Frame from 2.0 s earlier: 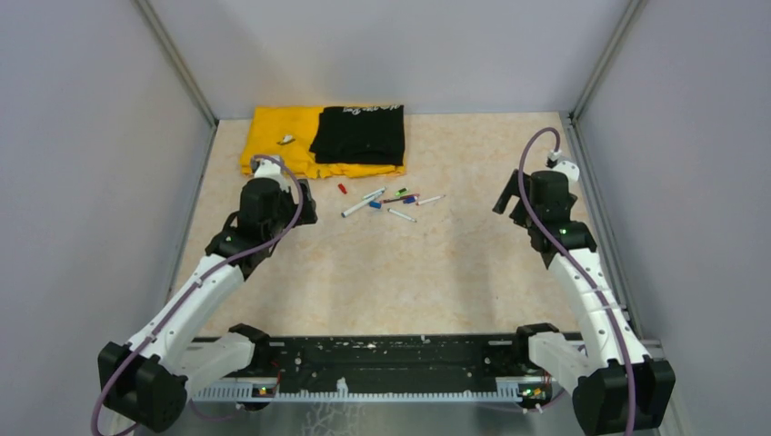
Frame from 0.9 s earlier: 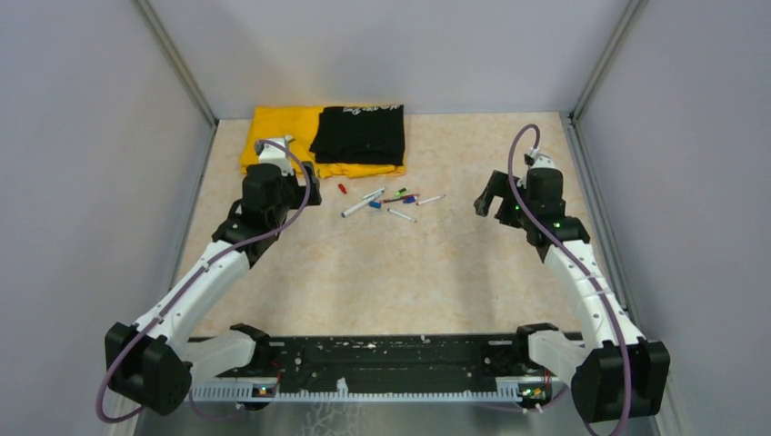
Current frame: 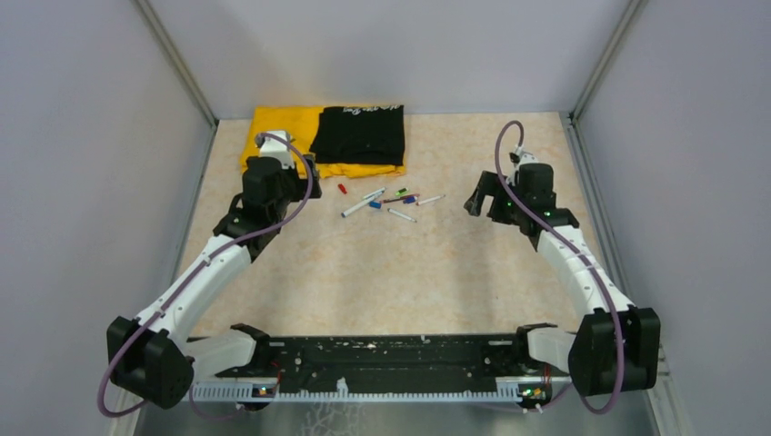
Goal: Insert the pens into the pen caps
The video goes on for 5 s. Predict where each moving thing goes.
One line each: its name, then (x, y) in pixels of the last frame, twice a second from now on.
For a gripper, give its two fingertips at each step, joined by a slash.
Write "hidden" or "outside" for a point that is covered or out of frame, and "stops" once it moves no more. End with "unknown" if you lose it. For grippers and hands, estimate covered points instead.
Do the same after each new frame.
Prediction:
thin white pen: (402, 216) (402, 216) (402, 216) (402, 216) (402, 216) (402, 216) (403, 218) (402, 221) (396, 215) (391, 227) (381, 218)
robot's left gripper: (281, 175)/(316, 173) (288, 174)/(323, 174) (297, 152)/(331, 153) (298, 157)/(332, 157) (295, 160)/(329, 161) (284, 161)/(319, 159) (278, 161)/(313, 158) (280, 161)/(315, 159) (314, 166)/(344, 170) (340, 181)/(363, 190) (359, 202)/(375, 213)
robot's right gripper: (466, 204)/(497, 211) (430, 211)/(457, 208) (407, 215)/(426, 208) (396, 212)/(407, 207) (400, 218)/(409, 212) (402, 219)/(408, 214) (400, 221)/(402, 220) (405, 228)/(405, 227) (395, 216)/(396, 216) (389, 226)/(389, 225) (379, 217)/(379, 217)

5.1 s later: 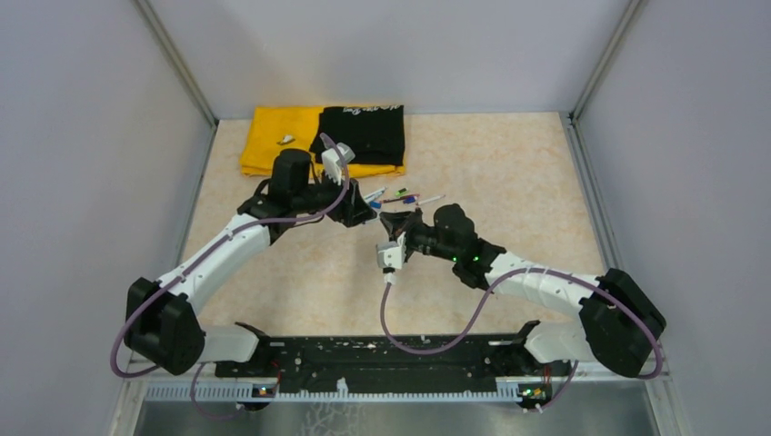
robot's left gripper: (361, 203)/(377, 214) (371, 213)/(380, 221) (379, 219)/(380, 220) (374, 213)/(375, 213) (374, 208)/(374, 208) (377, 204)/(377, 204) (379, 209)/(379, 209) stops
robot's right gripper: (380, 216)/(380, 215) (380, 210)/(380, 209) (380, 213)/(380, 212) (388, 227)/(389, 208) (405, 207)/(423, 200) (398, 200)/(408, 210) (387, 192)/(394, 202) (384, 191)/(388, 197) (384, 191)/(384, 191) (381, 193)/(382, 193) (378, 196)/(379, 197)

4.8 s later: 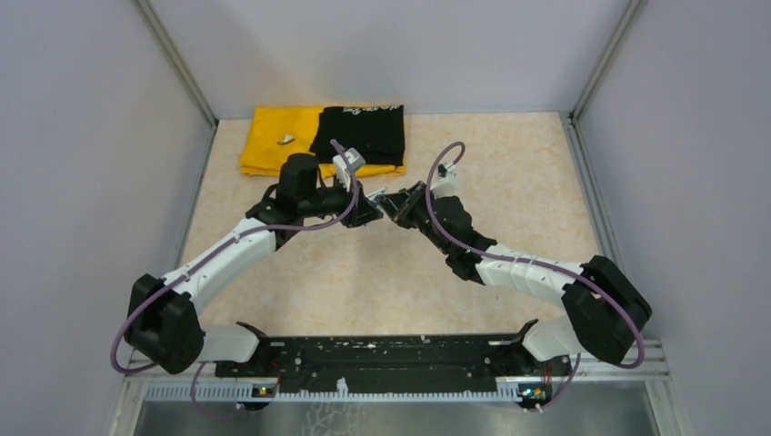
thin white pen: (377, 206) (377, 206) (375, 205) (363, 200) (333, 190) (310, 184) (302, 182) (302, 182) (305, 182) (308, 183) (311, 184)
robot's left gripper: (379, 210)/(383, 215) (380, 212)/(383, 215) (380, 212)/(381, 213) (365, 200)/(367, 201) (339, 199)/(341, 199) (314, 187)/(317, 187) (307, 185)/(310, 185) (308, 186)/(311, 186) (311, 187)/(313, 187) stops
robot's right gripper: (379, 196)/(380, 197) (376, 193)/(377, 193) (374, 191)/(382, 193) (396, 189)/(410, 190) (396, 204)/(413, 200) (372, 207)/(382, 202) (367, 204)/(373, 200) (367, 202)/(373, 197) (368, 205)/(374, 200) stops

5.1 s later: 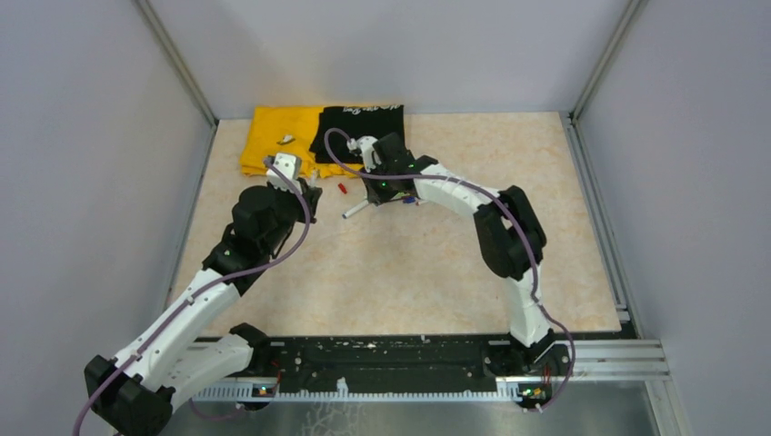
thin white pen: (312, 184) (337, 191) (359, 193) (334, 188) (316, 189) stops
bright blue marker cap: hidden hidden (401, 175) hidden hidden (392, 220) stops
robot's left gripper: (318, 188)/(320, 189) (344, 196)/(346, 197) (367, 199)/(369, 200) (340, 188)/(342, 189) (318, 195)/(320, 195) stops
robot's right gripper: (370, 199)/(372, 197) (384, 176)/(388, 175) (403, 166)/(405, 166) (401, 198)/(405, 197) (390, 214)/(393, 213) (384, 219)/(395, 214) (406, 195)/(422, 190) (402, 201)/(420, 194) stops

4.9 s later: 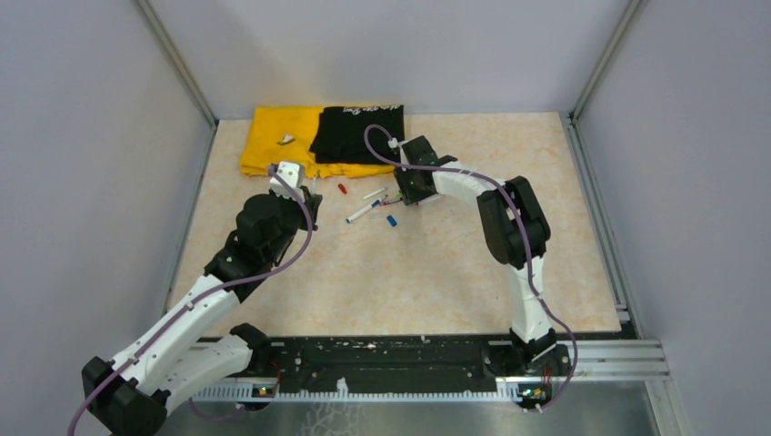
robot's right gripper: (405, 202)/(416, 198) (405, 200)/(415, 195) (405, 249)/(414, 242) (404, 262)/(418, 249) (394, 254)/(415, 252) (401, 256)/(421, 266) (396, 251)/(415, 260) (396, 247)/(412, 251) (404, 249)/(415, 249) stops

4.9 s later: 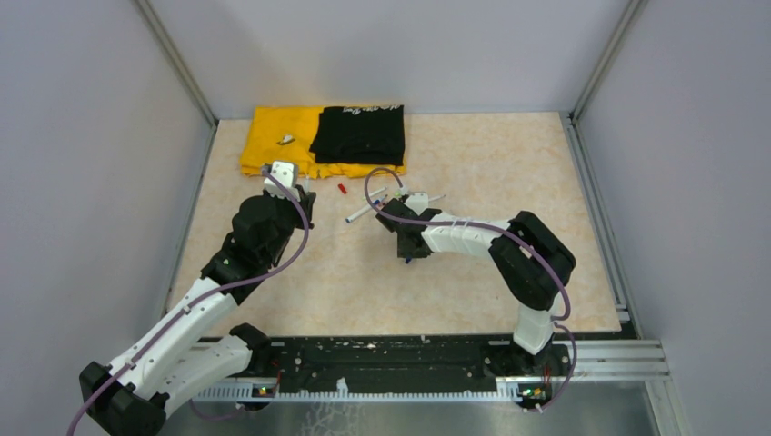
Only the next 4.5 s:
thin white pen: (306, 188) (306, 188) (306, 188) (308, 189) (337, 199) (361, 205) (381, 210) (383, 208) stops
dark blue pen cap: (408, 259) (410, 261) (410, 261) (408, 259) (402, 219) (404, 195) (405, 179) (399, 182) stops
robot's left gripper: (311, 193)/(313, 193) (311, 193)/(313, 193) (311, 193)/(314, 193) (313, 193)/(315, 194) (344, 205)/(346, 206) (371, 214)/(372, 215) (391, 220)/(392, 221) stops
robot's right gripper: (407, 253)/(414, 253) (404, 255)/(413, 255) (405, 258)/(412, 257) (405, 254)/(409, 253) (397, 212)/(400, 212) (410, 182)/(412, 182) (408, 170)/(409, 170) (400, 175)/(401, 175) stops

